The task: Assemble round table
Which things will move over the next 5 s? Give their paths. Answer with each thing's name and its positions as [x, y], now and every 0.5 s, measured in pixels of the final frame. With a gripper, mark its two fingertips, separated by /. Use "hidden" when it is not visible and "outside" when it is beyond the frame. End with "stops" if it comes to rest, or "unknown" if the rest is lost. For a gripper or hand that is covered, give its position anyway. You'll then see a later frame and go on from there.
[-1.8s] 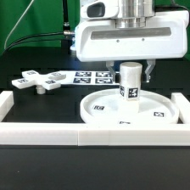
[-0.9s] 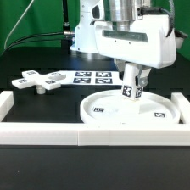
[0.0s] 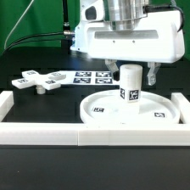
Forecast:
gripper: [119, 80]/[147, 83] [116, 83]/[149, 81] [117, 84]/[149, 79] [119, 85]/[144, 78] [124, 86]/[136, 77] [128, 87]/[130, 77] [127, 85]/[126, 79] [126, 85]/[127, 79] [121, 84]/[131, 79] [119, 84]/[135, 80] [118, 83]/[139, 81]

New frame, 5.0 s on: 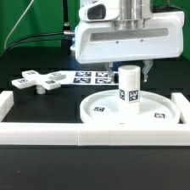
gripper: [118, 83]/[139, 81] [123, 81]/[142, 83] [125, 80]/[143, 84] [119, 80]/[151, 82] [118, 82]/[151, 80] [117, 84]/[147, 78] [121, 85]/[141, 76] [124, 85]/[134, 75] [132, 86]/[130, 75] [136, 86]/[126, 75] [133, 84]/[126, 77]

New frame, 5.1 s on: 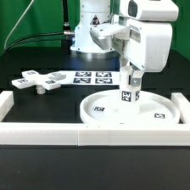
gripper: [133, 84]/[126, 77] [130, 84]/[128, 77] [126, 83]/[134, 78] [124, 82]/[138, 78] [121, 80]/[141, 79] [121, 79]/[142, 80] [124, 77]/[140, 82] [128, 76]/[139, 82] [130, 77]/[136, 83] [129, 70]/[146, 78] [127, 60]/[148, 66]

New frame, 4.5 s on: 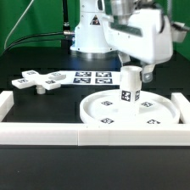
gripper: [129, 70]/[146, 78] [127, 60]/[148, 66] [123, 61]/[148, 65] [116, 64]/[148, 63] [104, 69]/[135, 67] [60, 73]/[90, 71] [51, 71]/[80, 71] [37, 71]/[66, 71] [25, 71]/[53, 72] [24, 74]/[51, 75] [26, 78]/[53, 79]

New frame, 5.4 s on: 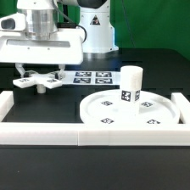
white cross-shaped table base: [40, 80] [41, 80] [53, 75] [99, 53] [110, 51] [121, 48] [132, 45] [132, 52] [132, 60] [132, 64] [132, 64]
gripper: [27, 80]/[54, 81] [31, 81]/[51, 81] [45, 76]/[63, 76] [85, 56]/[106, 55] [97, 51]/[119, 50] [117, 42]/[141, 40] [118, 45]/[141, 44] [119, 55]/[143, 54] [119, 61]/[143, 60] [119, 66]/[142, 65] [119, 66]/[142, 65]

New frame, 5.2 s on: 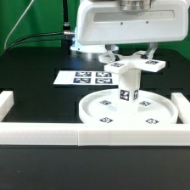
gripper: [119, 66]/[142, 65] [118, 65]/[142, 66] [123, 65]/[142, 68] [127, 64]/[138, 69] [131, 64]/[133, 69] [137, 64]/[127, 69] [137, 63]/[126, 69] [142, 46]/[127, 51] [137, 49]/[134, 53] [136, 48]/[155, 50] [129, 49]/[159, 49]

